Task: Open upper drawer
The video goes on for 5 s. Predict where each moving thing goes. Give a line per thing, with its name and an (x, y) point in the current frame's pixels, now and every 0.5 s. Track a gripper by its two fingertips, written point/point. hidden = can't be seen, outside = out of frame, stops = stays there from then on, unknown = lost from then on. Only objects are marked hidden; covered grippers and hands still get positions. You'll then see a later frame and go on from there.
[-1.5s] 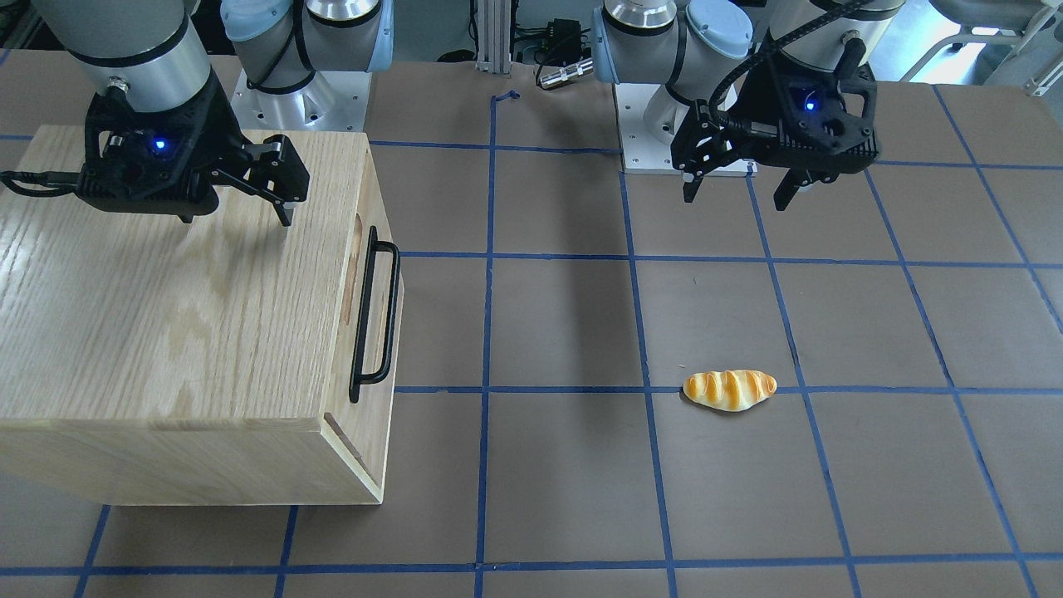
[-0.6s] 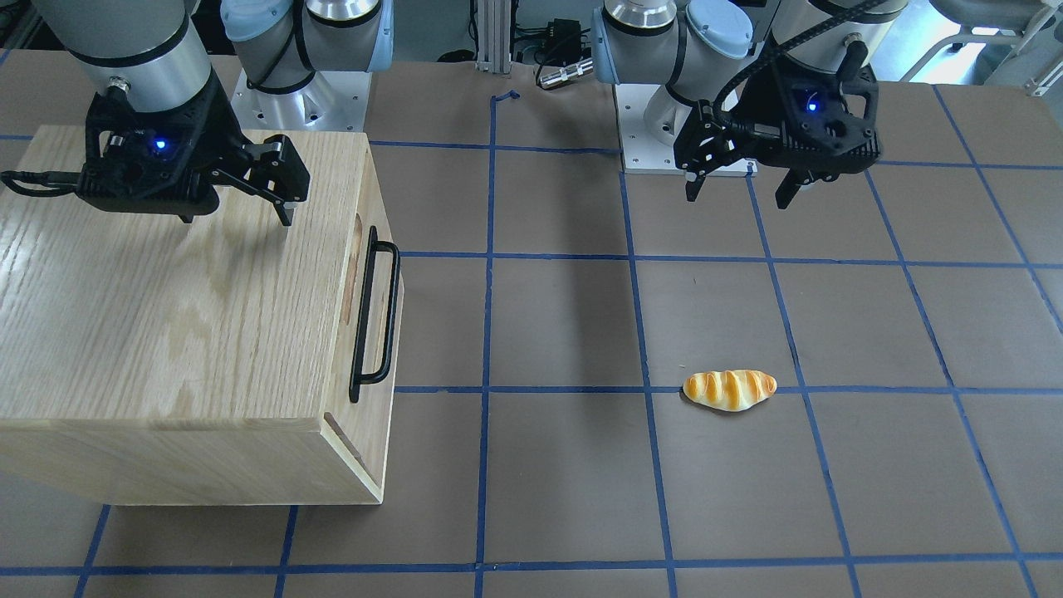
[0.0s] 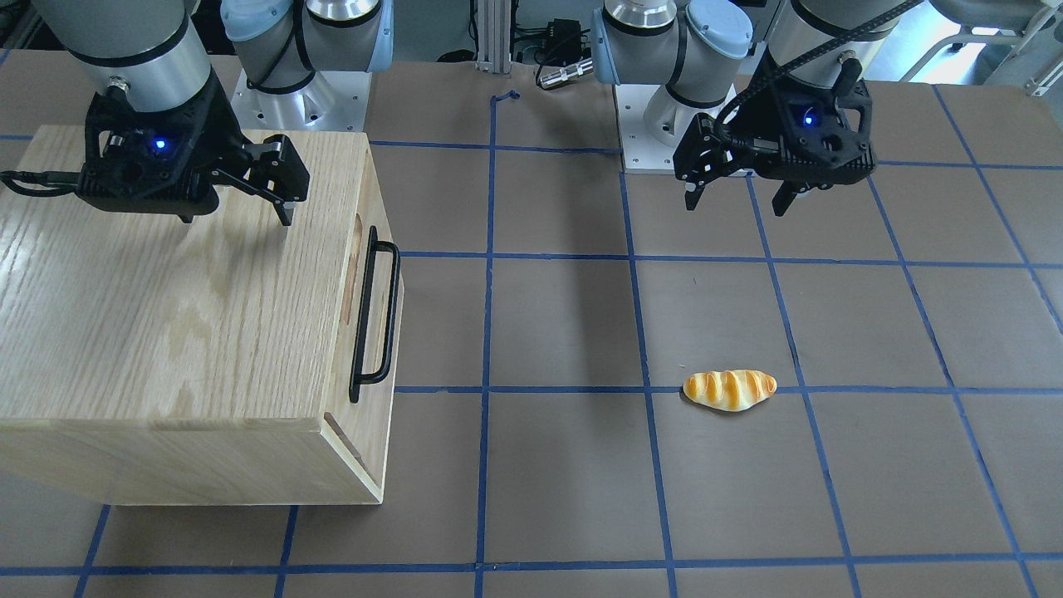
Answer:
wooden upper drawer with black handle: (233, 306) (233, 306) (233, 306) (233, 306) (233, 306) (233, 306) (233, 306) (233, 306) (234, 306) (243, 306) (261, 306)
robot's left gripper: (778, 203)/(695, 200) (766, 230)/(682, 234) (616, 292)/(539, 292) (489, 309)/(414, 301) (467, 316)/(394, 308) (464, 317)/(392, 308) (452, 312)/(381, 302) (455, 313)/(384, 302) (466, 316)/(395, 304) (476, 317)/(405, 304) (488, 321)/(417, 305)

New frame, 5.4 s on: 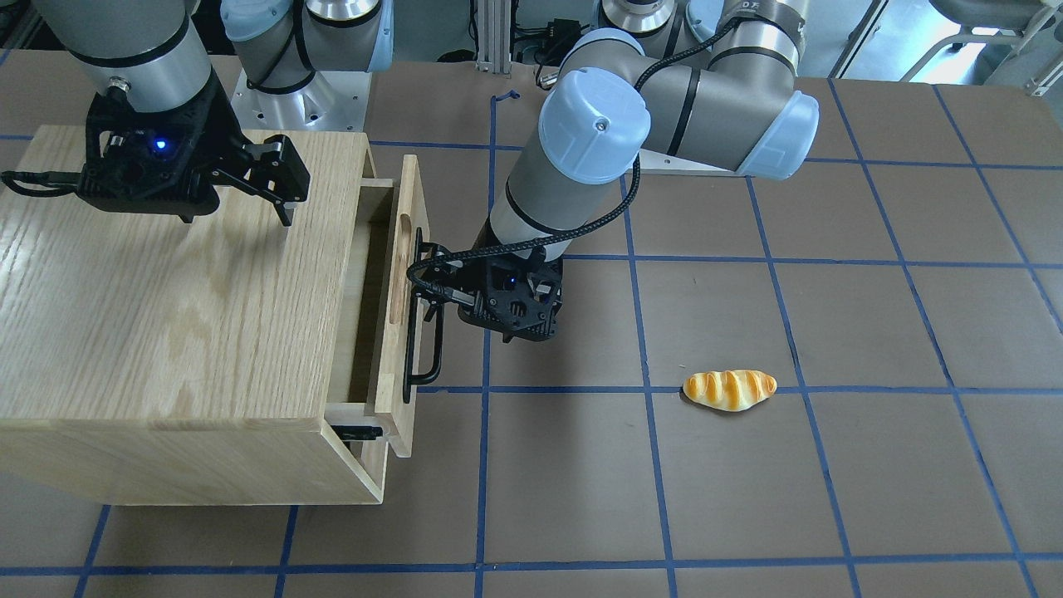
wooden upper drawer with black handle: (282, 306) (306, 306) (329, 306) (356, 306) (386, 306) (411, 306) (424, 306) (435, 306) stops
robot's left gripper: (508, 327)/(438, 312) (532, 328)/(461, 313) (557, 327)/(487, 313) (578, 321)/(509, 310) (609, 315)/(540, 305) (639, 307)/(570, 298) (650, 306)/(581, 298) (680, 288)/(609, 283) (757, 227)/(676, 226) (796, 187)/(708, 189) (795, 187)/(707, 188)

